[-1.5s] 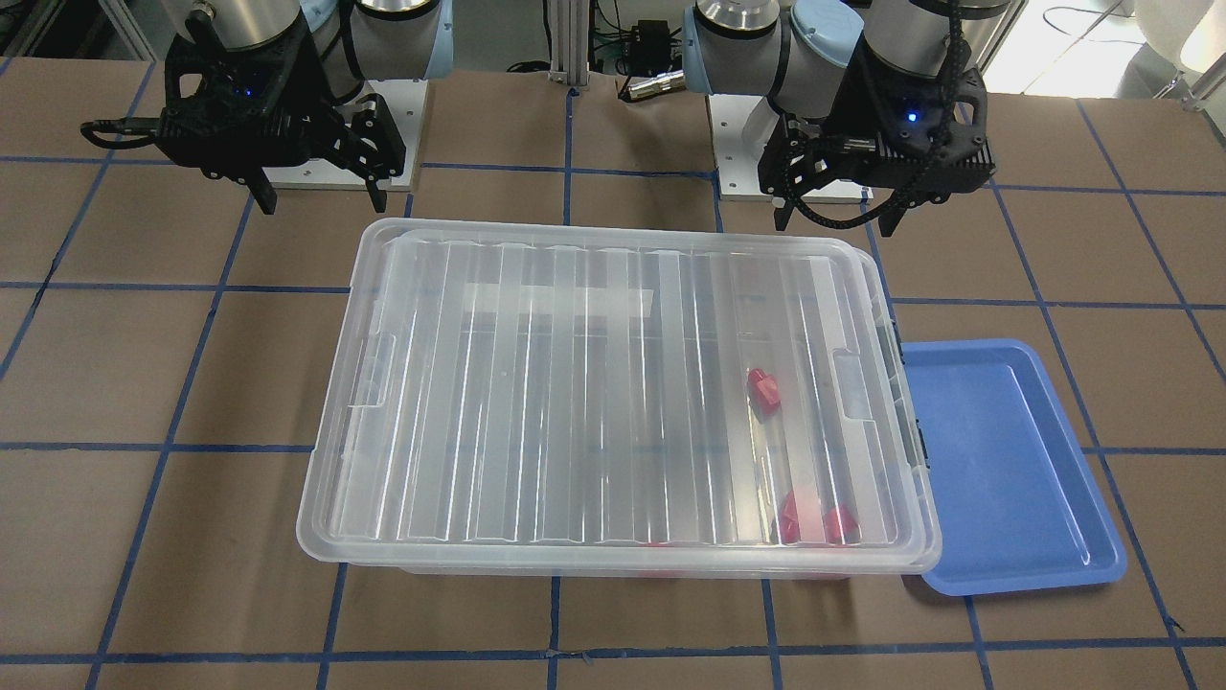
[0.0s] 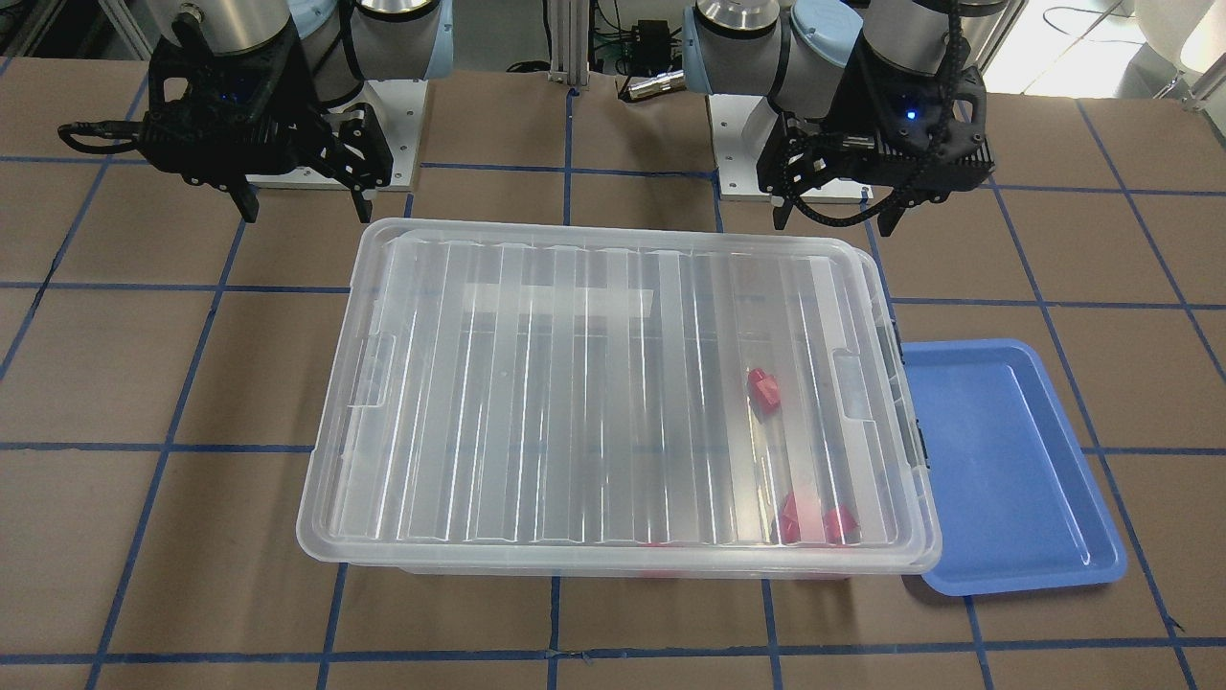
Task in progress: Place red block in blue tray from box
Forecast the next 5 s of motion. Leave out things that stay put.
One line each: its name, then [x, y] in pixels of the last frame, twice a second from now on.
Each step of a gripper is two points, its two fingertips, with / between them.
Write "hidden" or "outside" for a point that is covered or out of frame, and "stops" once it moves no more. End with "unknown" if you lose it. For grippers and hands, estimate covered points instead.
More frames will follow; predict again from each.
clear plastic box lid: [615, 391] [607, 390] [599, 389] [568, 389] [515, 388] [462, 387] [432, 387] [427, 386] stops
robot's left gripper: [877, 231]/[782, 224] [877, 230]/[782, 224] [878, 230]/[782, 224] [877, 231]/[782, 225] [877, 231]/[782, 225] [877, 231]/[782, 225] [877, 231]/[782, 225] [877, 231]/[782, 225] [874, 234]/[780, 227] [844, 298]/[762, 306] [808, 336]/[742, 359]
robot's right gripper: [363, 220]/[260, 218] [378, 337]/[286, 336] [364, 384]/[278, 383] [322, 382]/[234, 381] [246, 384]/[153, 384] [192, 385]/[98, 381] [166, 383]/[72, 376] [148, 376]/[50, 369] [153, 307]/[45, 304] [345, 240]/[242, 236] [393, 241]/[295, 232]

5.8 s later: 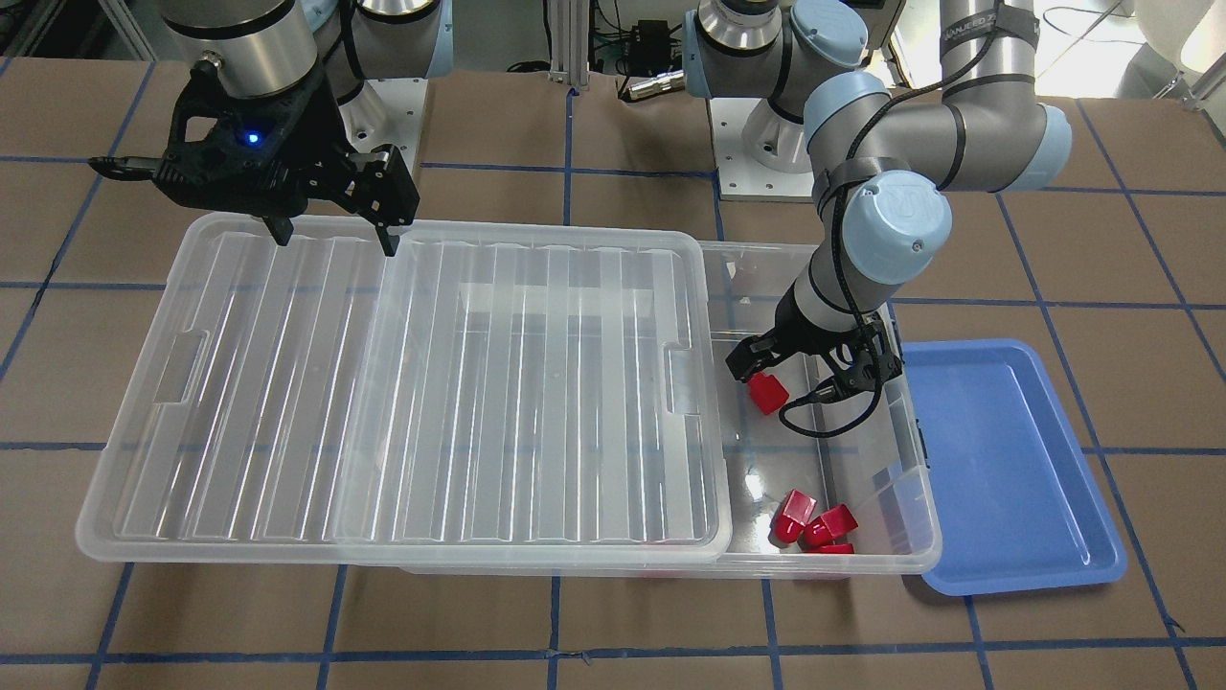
clear plastic box lid: [421, 385] [421, 385] [421, 385] [421, 385] [421, 385] [421, 385] [421, 385] [421, 385] [428, 386] [436, 387] [477, 388]
red block: [766, 391] [766, 391] [766, 391] [772, 388] [796, 374] [820, 360] [865, 358] [980, 398] [996, 423] [994, 446] [992, 460]
robot's left gripper: [801, 349]/[742, 374] [798, 350]/[742, 375] [790, 358]/[735, 383] [782, 370]/[732, 392] [769, 386]/[748, 394] [799, 377]/[775, 384] [865, 338]/[834, 340] [989, 386]/[960, 384] [1016, 436]/[991, 435] [1011, 449]/[988, 448] [1024, 439]/[969, 437]
robot's right gripper: [389, 248]/[292, 238] [386, 248]/[289, 238] [388, 248]/[291, 237] [388, 247]/[291, 237] [389, 247]/[292, 237] [384, 249]/[287, 238] [242, 271]/[139, 264] [103, 290]/[2, 294] [113, 312]/[18, 319] [134, 322]/[45, 328] [197, 340]/[112, 348]

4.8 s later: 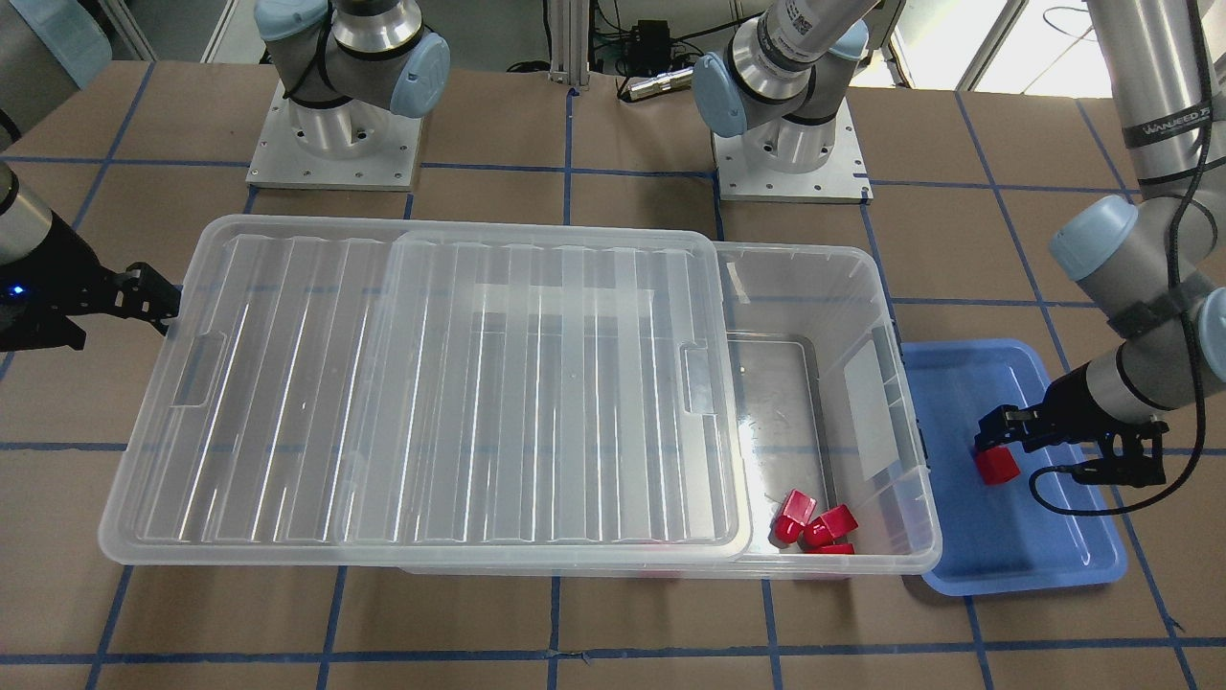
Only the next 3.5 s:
clear plastic box lid: [441, 387] [539, 389] [590, 390] [605, 391] stops
robot's left gripper: [1016, 446]/[979, 445] [1031, 410]/[959, 409] [951, 316]/[860, 309] [860, 269]/[766, 257] [870, 247]/[778, 237] [874, 237]/[782, 229] [884, 241]/[790, 234] [888, 239]/[793, 233]
robot's right gripper: [169, 332]/[83, 341] [262, 352]/[177, 359] [325, 360]/[240, 368] [315, 362]/[226, 369] [309, 295]/[204, 301] [394, 250]/[290, 252] [399, 236]/[295, 237] [401, 231]/[297, 232]

